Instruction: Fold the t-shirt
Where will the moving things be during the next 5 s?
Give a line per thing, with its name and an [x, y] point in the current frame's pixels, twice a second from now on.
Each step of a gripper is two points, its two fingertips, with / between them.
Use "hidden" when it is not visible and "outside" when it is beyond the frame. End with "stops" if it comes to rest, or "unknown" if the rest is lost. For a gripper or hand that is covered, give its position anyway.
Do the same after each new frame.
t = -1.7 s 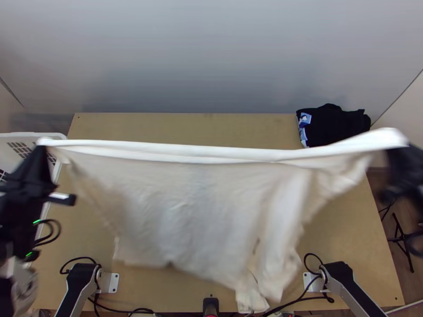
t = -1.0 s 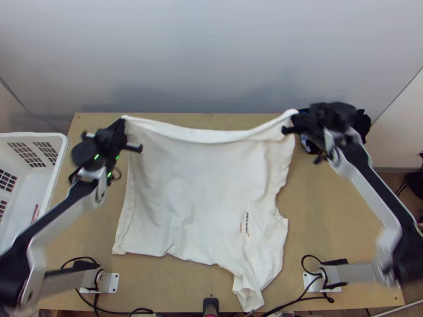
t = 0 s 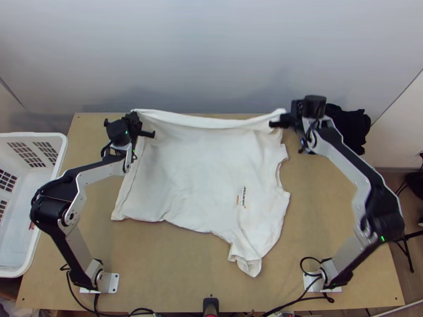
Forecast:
white printed t-shirt: [208, 179] [209, 184] [209, 188] stops
robot's left gripper: [134, 110]/[135, 110] [134, 127]/[134, 127] [133, 147]/[133, 147] [120, 153]/[136, 163] [104, 180]/[121, 195] [110, 214]/[123, 229] [118, 213]/[122, 216] [121, 209]/[121, 209] [123, 208]/[123, 208] [122, 206]/[122, 206] [121, 201]/[121, 201]
robot's right gripper: [282, 112]/[283, 112] [279, 158]/[280, 158] [276, 187]/[276, 187] [268, 195]/[287, 191] [270, 226]/[289, 216] [273, 251]/[291, 238] [273, 254]/[290, 239] [271, 267]/[286, 251] [257, 262]/[271, 244] [257, 263]/[263, 253] [258, 246]/[258, 246]

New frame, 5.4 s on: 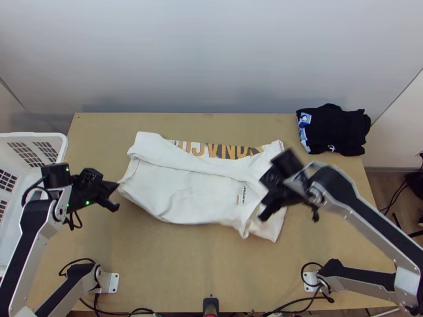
white printed t-shirt: [207, 184] [210, 172] [211, 170] [212, 169] [212, 169] [212, 169] [212, 169] [212, 169] [213, 169] [216, 166] [227, 166]
robot's left gripper: [118, 185]/[118, 185] [116, 160]/[116, 160] [132, 135]/[132, 135] [135, 132]/[135, 132] [125, 137]/[142, 142] [117, 134]/[136, 136] [118, 151]/[134, 148] [134, 154]/[148, 149] [156, 155]/[158, 155] [159, 135]/[160, 135] [185, 132]/[187, 132]
robot's right gripper: [261, 202]/[261, 202] [290, 164]/[290, 164] [290, 144]/[290, 144] [285, 144]/[285, 144] [273, 148]/[284, 141] [288, 121]/[311, 114] [292, 116]/[321, 110] [295, 121]/[324, 115] [296, 125]/[325, 121] [295, 138]/[323, 135] [297, 154]/[325, 151]

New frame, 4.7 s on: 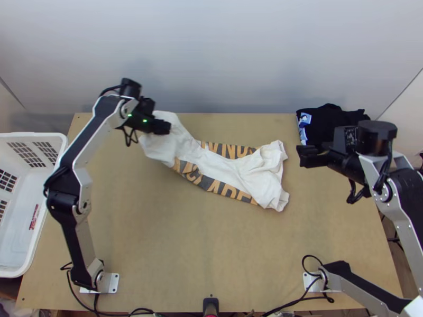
white printed t-shirt: [217, 165] [233, 166] [240, 169] [246, 172] [249, 173] [250, 174] [251, 174] [247, 174] stops
robot's left gripper: [166, 132]/[167, 132] [203, 132]/[205, 132] [247, 146]/[250, 148] [268, 148]/[286, 157] [243, 157]/[260, 163] [234, 161]/[242, 164] [250, 164]/[250, 164] [226, 165]/[226, 165] [216, 150]/[233, 162] [228, 151]/[233, 155] [250, 155]/[250, 155]
robot's right gripper: [295, 144]/[323, 142] [298, 160]/[325, 158] [301, 173]/[327, 172] [301, 182]/[327, 183] [295, 183]/[318, 186] [292, 183]/[312, 188] [294, 187]/[315, 192] [294, 186]/[315, 189] [290, 180]/[311, 183] [291, 179]/[311, 183] [294, 182]/[315, 186]

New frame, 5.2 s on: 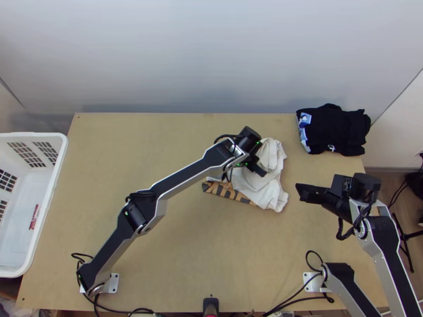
white printed t-shirt: [247, 174] [247, 175] [247, 175] [247, 175] [246, 174] [240, 171] [271, 136] [297, 126] [319, 125] [339, 126] [338, 127]
robot's left gripper: [256, 157]/[256, 157] [274, 179]/[274, 179] [261, 138]/[261, 138] [211, 113]/[230, 120] [180, 109]/[201, 116] [163, 116]/[184, 123] [142, 125]/[163, 132] [133, 134]/[154, 141] [133, 141]/[154, 148] [127, 154]/[149, 161] [120, 159]/[142, 164]
robot's right gripper: [295, 183]/[316, 187] [300, 185]/[322, 189] [297, 188]/[318, 192] [277, 191]/[291, 200] [259, 167]/[271, 180] [251, 175]/[253, 176] [274, 125]/[276, 126] [320, 96]/[322, 97] [341, 110]/[343, 111] [349, 126]/[351, 127] [350, 128]/[365, 137]

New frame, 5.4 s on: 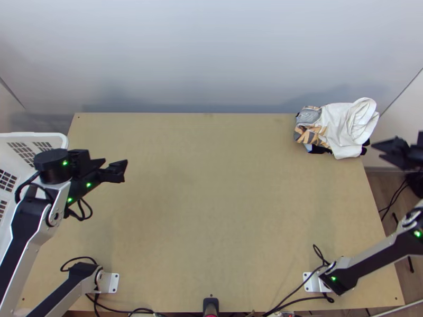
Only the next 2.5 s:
robot's left gripper: [104, 159]/[128, 161] [92, 170]/[116, 169] [89, 172]/[113, 171] [87, 175]/[112, 174] [98, 192]/[122, 194] [89, 196]/[113, 196]
robot's right gripper: [369, 145]/[379, 156] [323, 185]/[331, 187] [298, 193]/[317, 185] [307, 190]/[334, 186] [310, 190]/[338, 188] [310, 191]/[338, 189]

